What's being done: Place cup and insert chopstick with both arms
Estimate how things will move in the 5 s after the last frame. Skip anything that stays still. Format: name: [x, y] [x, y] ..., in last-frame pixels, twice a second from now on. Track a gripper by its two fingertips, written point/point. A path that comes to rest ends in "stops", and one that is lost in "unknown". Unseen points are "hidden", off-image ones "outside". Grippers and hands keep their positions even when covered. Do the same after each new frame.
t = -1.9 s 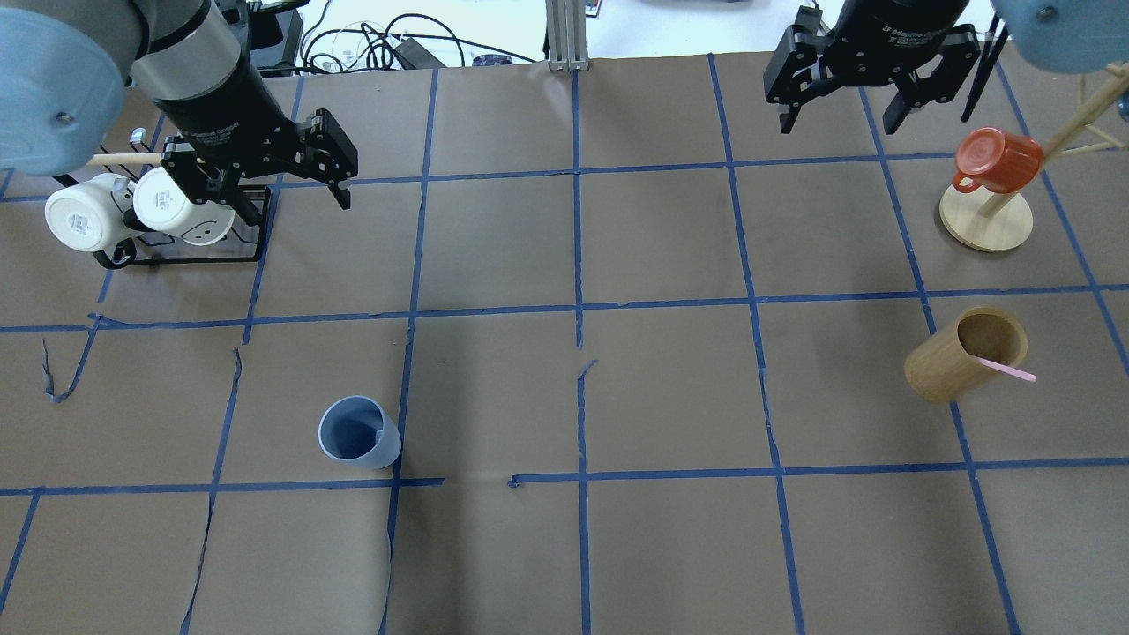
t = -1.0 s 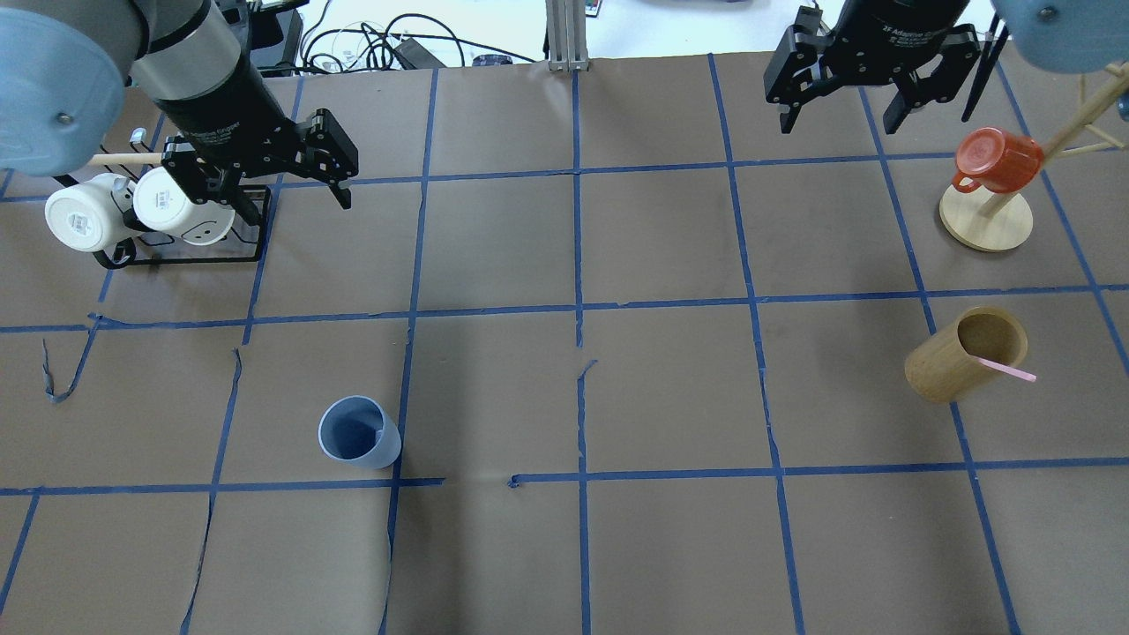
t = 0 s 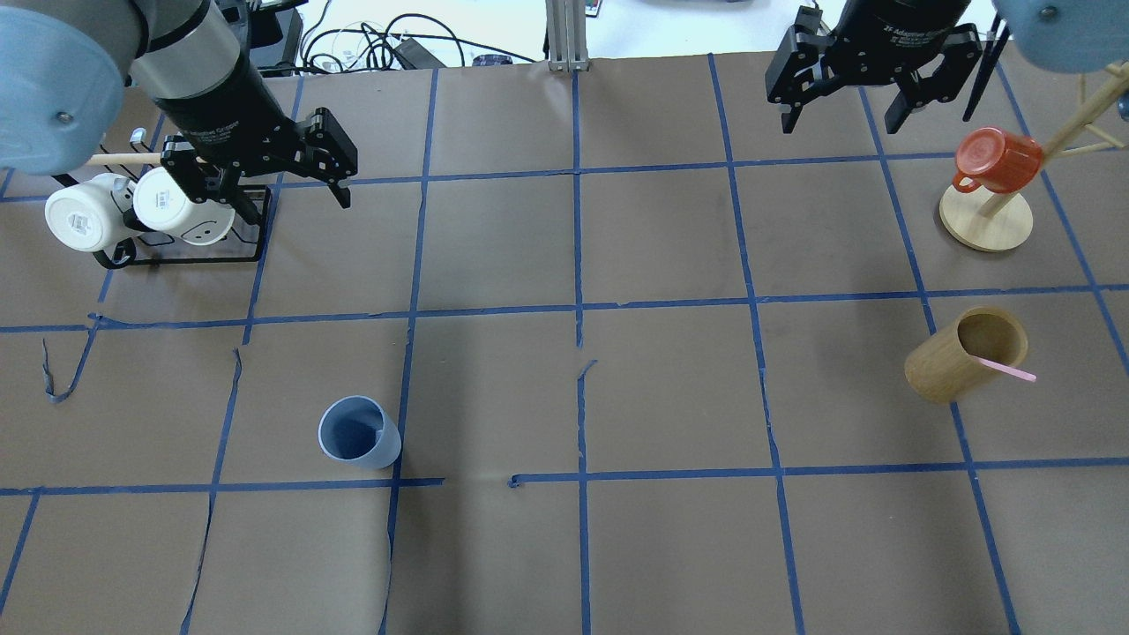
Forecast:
light blue cup: [360, 432] [360, 432] [360, 432] [360, 432] [360, 432] [360, 432] [362, 425] [397, 377] [454, 316] [510, 256] [544, 230]
robot's left gripper: [256, 217]/[343, 201] [260, 229]/[346, 215] [270, 268]/[355, 255] [302, 346]/[380, 339] [343, 413]/[414, 411] [363, 425]/[409, 425] [386, 422]/[389, 422] [395, 364]/[399, 363] [471, 297]/[473, 295] [531, 217]/[532, 214] [567, 181]/[568, 178]
robot's right gripper: [789, 125]/[884, 126] [792, 125]/[887, 126] [794, 123]/[889, 125] [800, 121]/[895, 123] [803, 121]/[898, 123] [804, 122]/[899, 124] [875, 123]/[976, 126] [964, 145]/[1069, 158] [974, 208]/[1075, 230] [975, 275]/[1072, 300] [979, 323]/[1073, 351]

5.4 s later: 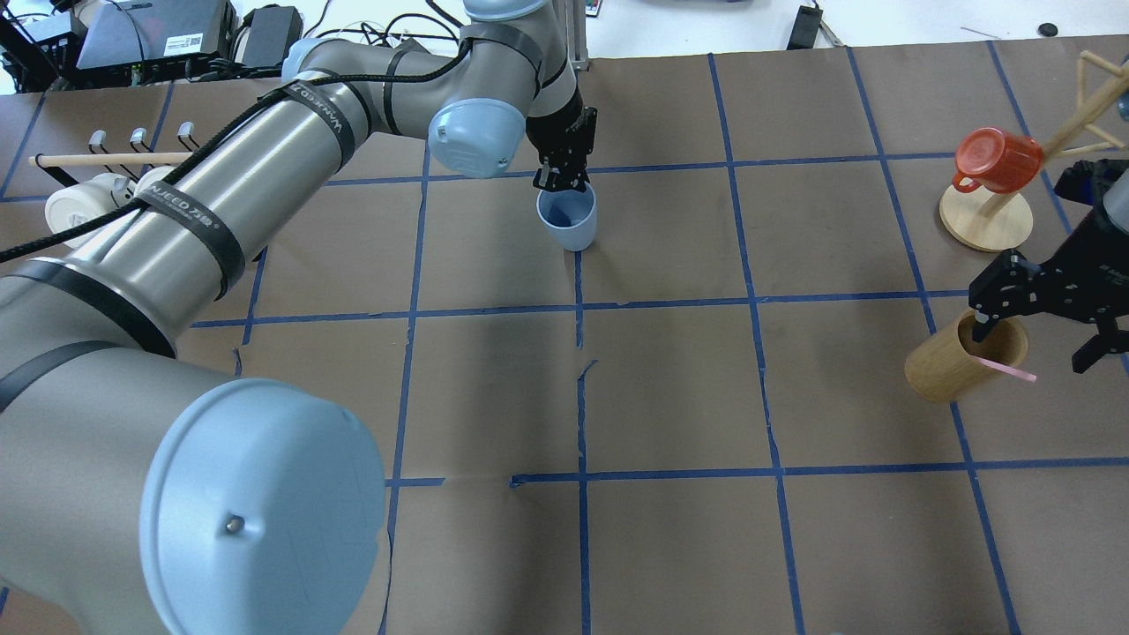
pink chopstick: [991, 365] [991, 363] [990, 361] [994, 354] [1017, 331] [1044, 307] [928, 236] [807, 164] [625, 87] [595, 120] [577, 162]
robot's left gripper: [582, 190]/[584, 188] [573, 196]/[590, 172] [517, 171]/[558, 120] [435, 191]/[496, 149] [326, 221]/[404, 195] [267, 239]/[352, 225] [258, 241]/[344, 228] stops
robot's right gripper: [978, 344]/[1068, 372] [983, 370]/[1043, 388] [1000, 377]/[1022, 384] [1017, 366]/[1025, 369] [1048, 337]/[1057, 339] [1085, 297]/[1095, 300] [988, 247]/[998, 251] [737, 135]/[745, 138] [581, 93]/[587, 97] [555, 130]/[561, 134] [557, 173]/[563, 176]

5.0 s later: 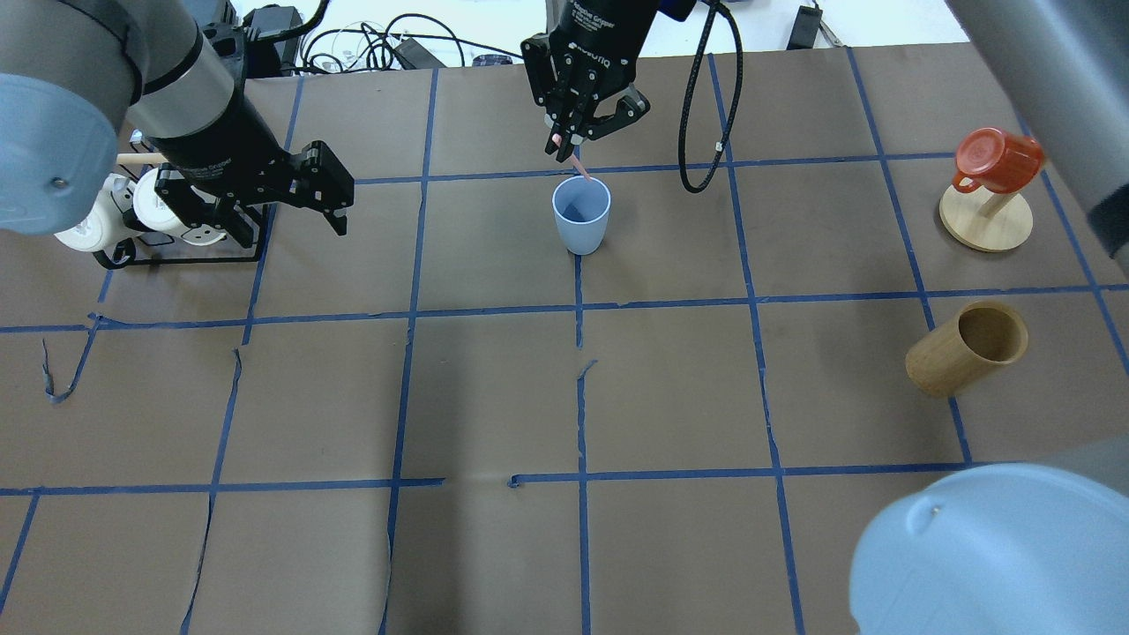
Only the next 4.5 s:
pink chopstick: [577, 162] [575, 192] [575, 201] [574, 209] [572, 217] stops
robot's right gripper: [557, 173]/[563, 177] [556, 184]/[561, 187] [554, 191]/[567, 199] [554, 179]/[592, 202] [650, 84]/[723, 105] [734, 141]/[828, 143] [745, 157]/[837, 148] [763, 165]/[860, 153] [782, 160]/[880, 145] [801, 152]/[898, 134]

